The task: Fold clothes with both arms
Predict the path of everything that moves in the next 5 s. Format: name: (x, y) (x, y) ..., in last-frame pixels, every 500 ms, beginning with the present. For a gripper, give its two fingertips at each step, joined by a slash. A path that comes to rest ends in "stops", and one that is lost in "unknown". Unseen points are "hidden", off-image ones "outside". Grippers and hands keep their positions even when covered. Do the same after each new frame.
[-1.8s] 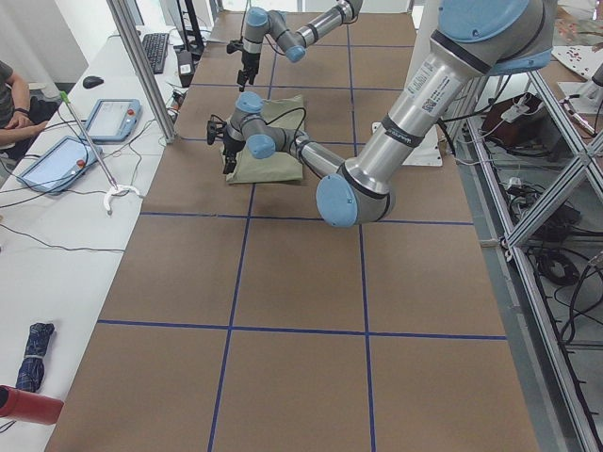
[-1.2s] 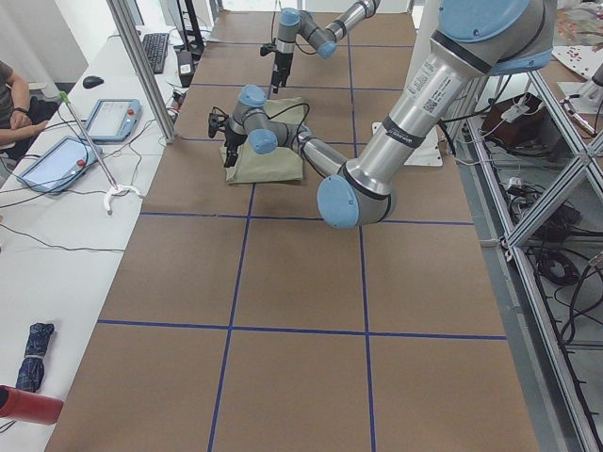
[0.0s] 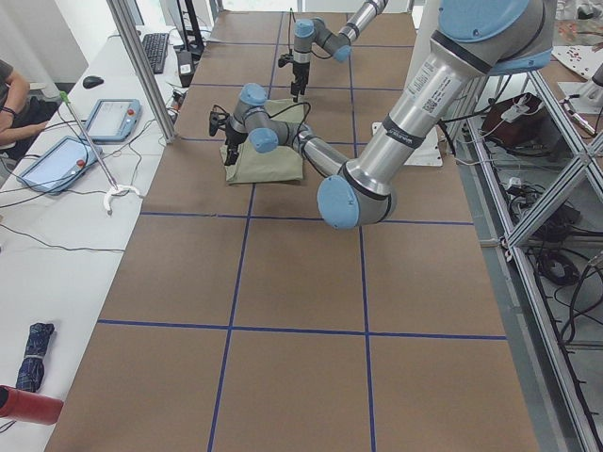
olive green cloth: (267, 140) (277, 134) (287, 127) (298, 121) (307, 118) (317, 116) stops
robot's left gripper: (227, 165)/(228, 146) (227, 166)/(228, 147) (227, 165)/(228, 146) (229, 161)/(229, 142) (232, 159)/(232, 140) (250, 157)/(251, 138) (287, 157)/(283, 138) (311, 158)/(303, 141) (317, 162)/(309, 147) (316, 162)/(311, 153) (311, 157)/(311, 156)
robot's right gripper: (296, 103)/(302, 96) (300, 101)/(301, 100) (311, 94)/(311, 94) (347, 88)/(347, 87) (373, 88)/(373, 87) (355, 82)/(358, 77) (323, 68)/(328, 64) (312, 63)/(318, 61) stops

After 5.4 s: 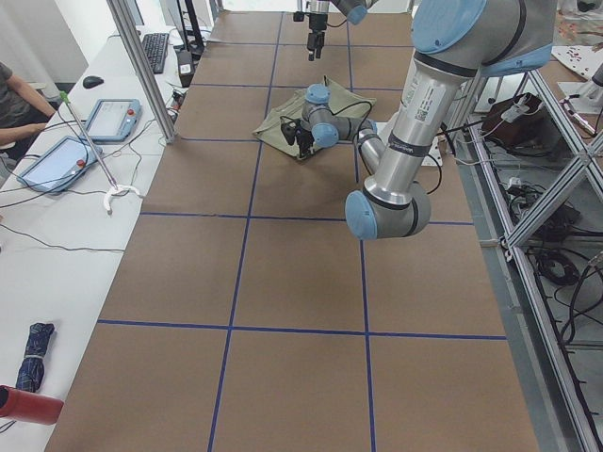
olive green cloth: (313, 117) (301, 124) (289, 130) (279, 136) stops
robot's left gripper: (301, 158)/(300, 157) (272, 162)/(271, 161) (233, 157)/(233, 156) (214, 150)/(214, 149) (210, 154)/(211, 144) (207, 154)/(210, 137) (223, 156)/(227, 138) (238, 152)/(244, 134) stops
robot's right gripper: (311, 62)/(318, 60) (311, 63)/(318, 60) (310, 62)/(317, 60) (309, 62)/(315, 60) (308, 63)/(314, 61) (306, 66)/(311, 63) (302, 79)/(306, 72) (307, 102)/(308, 91) (319, 116)/(316, 104) (325, 122)/(321, 109) (327, 121)/(323, 109)

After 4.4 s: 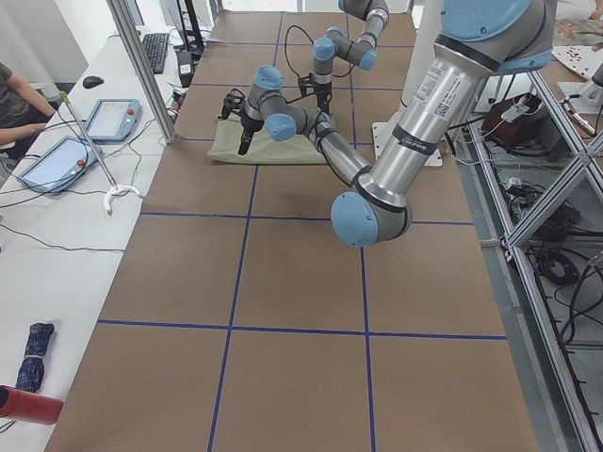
robot's right gripper: (324, 121)/(320, 108) (327, 122)/(323, 109) (327, 120)/(323, 107) (324, 109)/(320, 96) (318, 100)/(313, 87) (305, 113)/(301, 100) (305, 118)/(300, 105) (306, 118)/(302, 105) (307, 118)/(302, 105) (307, 116)/(302, 103) (306, 106)/(302, 93)

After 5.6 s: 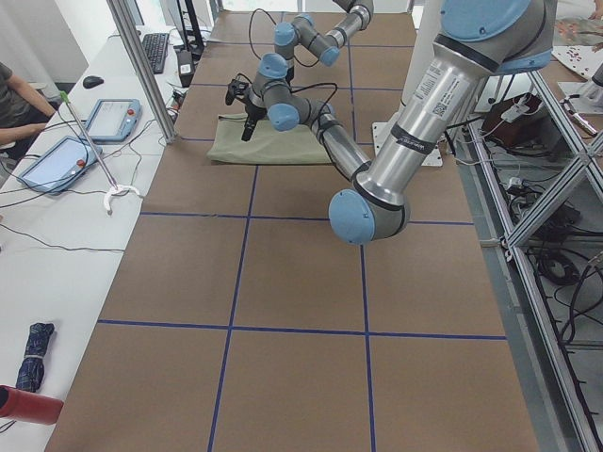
robot's left gripper: (244, 141)/(251, 122) (244, 139)/(251, 120) (243, 139)/(250, 120) (243, 138)/(250, 119) (243, 137)/(250, 118) (246, 137)/(252, 118) (287, 144)/(286, 124) (325, 156)/(318, 139) (332, 164)/(324, 148) (336, 164)/(328, 151) (334, 162)/(329, 153)
robot's right gripper: (289, 106)/(286, 93) (273, 118)/(270, 105) (265, 119)/(261, 105) (260, 114)/(257, 100) (258, 106)/(254, 93) (254, 102)/(250, 90) (264, 86)/(261, 74) (286, 72)/(284, 61) (292, 73)/(290, 63) stops

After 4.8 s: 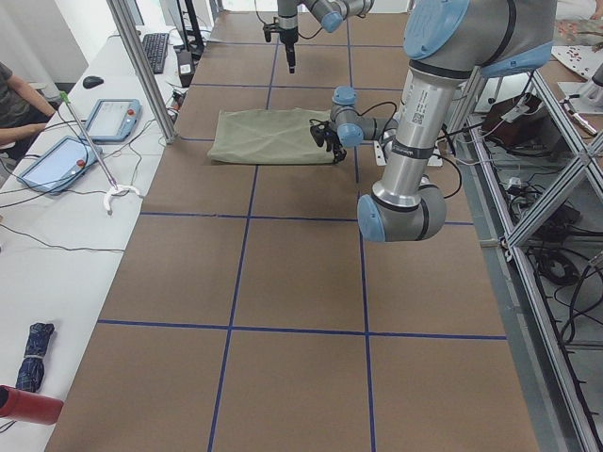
robot's left gripper: (335, 163)/(329, 152) (332, 158)/(331, 156) (335, 148)/(334, 147) (337, 145)/(337, 144) stops
robot's right gripper: (293, 74)/(290, 64) (293, 74)/(290, 64) (300, 80)/(300, 70) (323, 101)/(325, 89) (333, 112)/(339, 101) (331, 115)/(341, 105) (330, 118)/(341, 108) (332, 122)/(342, 111) (333, 123)/(343, 112) (335, 122)/(341, 116) (337, 122)/(340, 118)

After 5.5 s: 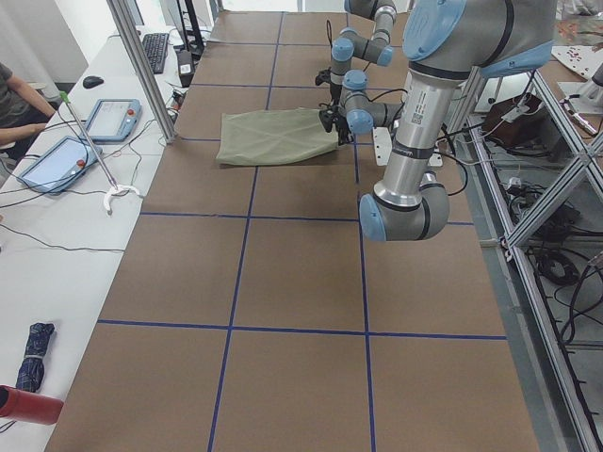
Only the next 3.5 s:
olive green cloth: (278, 136) (284, 136) (289, 136) (294, 136) (289, 136) (282, 137) (277, 138) (273, 139)
robot's left gripper: (340, 145)/(340, 144) (341, 146)/(341, 145) (356, 141)/(355, 140) (359, 136)/(358, 135) (323, 127)/(322, 126) (294, 130)/(294, 129) (276, 131)/(276, 130) (260, 133)/(260, 132)
robot's right gripper: (337, 119)/(337, 118) (337, 116)/(338, 115) (350, 107)/(350, 107) (343, 100)/(344, 100) (314, 96)/(314, 96) (290, 99)/(290, 99) (274, 102)/(274, 102) (263, 107)/(263, 107)

